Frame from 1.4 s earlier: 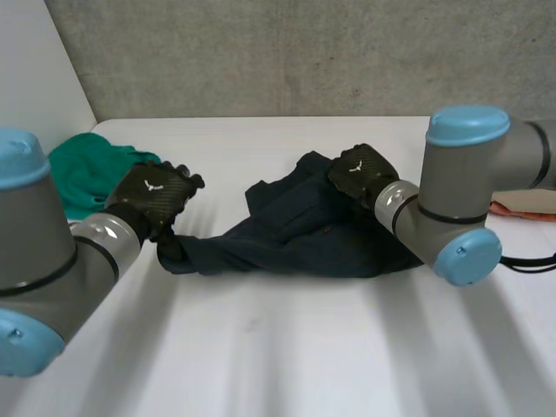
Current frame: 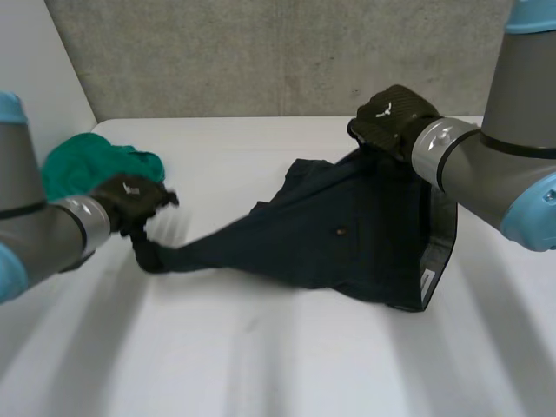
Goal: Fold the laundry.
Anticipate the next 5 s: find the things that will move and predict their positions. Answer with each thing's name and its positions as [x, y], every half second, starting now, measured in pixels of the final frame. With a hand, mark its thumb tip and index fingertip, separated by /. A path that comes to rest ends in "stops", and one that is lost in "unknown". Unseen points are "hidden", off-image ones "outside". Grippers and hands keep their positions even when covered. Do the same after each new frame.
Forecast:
dark navy shorts: [337, 231] [308, 241] [279, 251] [257, 259] [260, 259] [263, 259] [271, 214] [274, 144] [267, 149] [274, 167] [280, 186]
left gloved robot hand: [148, 255]/[176, 205] [137, 241]/[168, 178] [125, 228]/[160, 151] [117, 221]/[154, 138] [120, 247]/[153, 180] [123, 272]/[153, 223] [124, 203]/[145, 171] [133, 107]/[142, 87] [147, 166]/[157, 151] [153, 202]/[162, 188] [158, 237]/[168, 226]
right gloved robot hand: [372, 155]/[354, 139] [355, 197]/[338, 177] [338, 239]/[322, 214] [326, 272]/[310, 244] [332, 273]/[316, 246] [338, 273]/[323, 247] [351, 194]/[337, 169] [364, 105]/[351, 83] [365, 165]/[351, 141] [373, 197]/[360, 171] [381, 228]/[369, 202]

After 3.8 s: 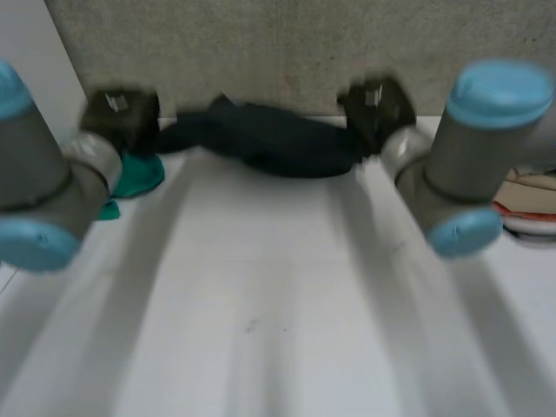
dark navy shorts: [265, 142] [271, 160] [277, 179] [295, 232] [297, 115] [287, 123] [293, 248] [300, 277] [296, 274] [290, 273] [289, 272]
left gloved robot hand: [145, 152]/[155, 136] [151, 187]/[160, 173] [156, 223]/[166, 211] [162, 272]/[175, 254] outside [182, 262]/[197, 240] [160, 321]/[199, 271] [186, 239]/[218, 180] [205, 231]/[224, 205] [185, 234]/[199, 210] [168, 262]/[195, 208]
right gloved robot hand: [362, 152]/[347, 129] [370, 184]/[357, 159] [378, 216]/[366, 189] [403, 279]/[383, 250] outside [380, 239]/[359, 217] [410, 310]/[378, 283] [420, 344]/[383, 312] [409, 332]/[377, 301] stops

